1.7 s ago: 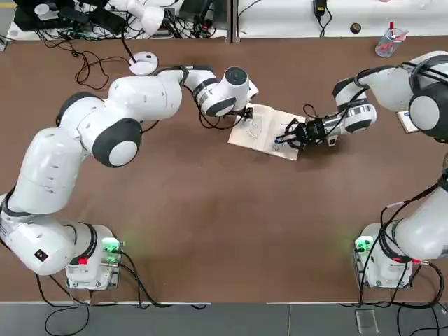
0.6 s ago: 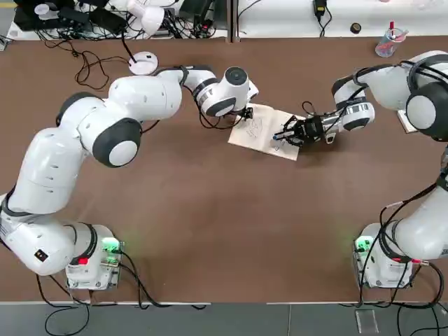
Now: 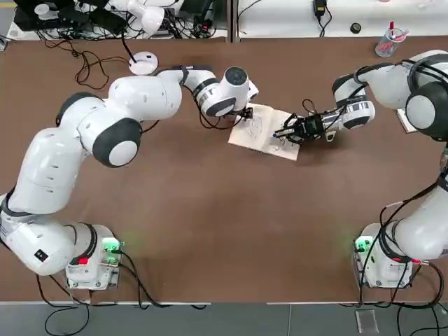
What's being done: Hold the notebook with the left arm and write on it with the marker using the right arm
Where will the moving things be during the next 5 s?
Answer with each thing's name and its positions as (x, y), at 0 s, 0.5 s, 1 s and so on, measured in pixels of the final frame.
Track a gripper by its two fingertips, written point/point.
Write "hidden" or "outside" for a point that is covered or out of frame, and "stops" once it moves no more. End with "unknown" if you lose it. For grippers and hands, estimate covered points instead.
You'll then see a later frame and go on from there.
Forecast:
white marker with blue ends: (276, 136) (277, 134) (278, 133) (279, 132) (279, 133) (277, 134) (273, 135) (271, 135) (270, 135) (271, 133) (273, 127)
right gripper: (274, 132)/(275, 137) (276, 131)/(277, 135) (278, 129)/(278, 134) (278, 128)/(279, 134) (278, 128)/(279, 134) (276, 130)/(276, 135) (272, 131)/(272, 137) (270, 132)/(270, 137) (269, 132)/(270, 137) (270, 129)/(270, 135) (272, 124)/(273, 129)

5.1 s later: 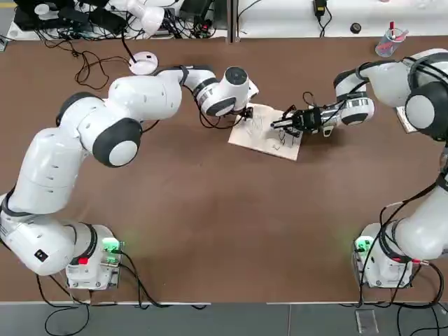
white marker with blue ends: (274, 126) (282, 116) (305, 116) (332, 117) (353, 111) (370, 106) (371, 104) (371, 103) (373, 104) (370, 105) (366, 108)
left gripper: (245, 119)/(251, 118) (245, 119)/(251, 118) (245, 119)/(251, 117) (245, 114)/(250, 113) (239, 97)/(245, 96) (229, 78)/(235, 75) (201, 53)/(207, 50) (168, 38)/(174, 37) (132, 30)/(139, 28) (103, 32)/(111, 30) (78, 33)/(91, 30)
right gripper: (272, 123)/(273, 128) (281, 113)/(282, 118) (302, 114)/(305, 118) (328, 114)/(333, 118) (348, 108)/(354, 110) (365, 102)/(371, 103) (366, 100)/(372, 100) (366, 100)/(372, 99) (368, 100)/(374, 100) (366, 102)/(373, 100) (363, 102)/(371, 101)

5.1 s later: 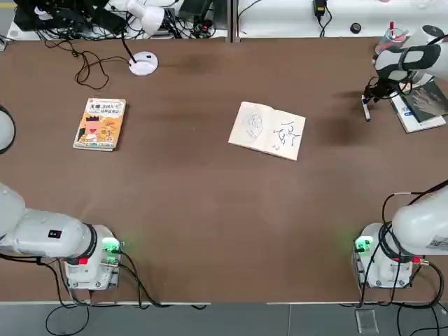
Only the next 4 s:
left gripper: (73, 34)/(88, 32) (49, 36)/(76, 37) (43, 39)/(73, 41) (39, 42)/(71, 45) (38, 46)/(70, 47) stops
right gripper: (363, 102)/(372, 101) (362, 101)/(373, 99) (352, 82)/(369, 82) (356, 56)/(380, 56) (385, 24)/(416, 23) (410, 8)/(444, 5) (415, 7)/(447, 3) (412, 9)/(445, 7) (409, 11)/(444, 10)

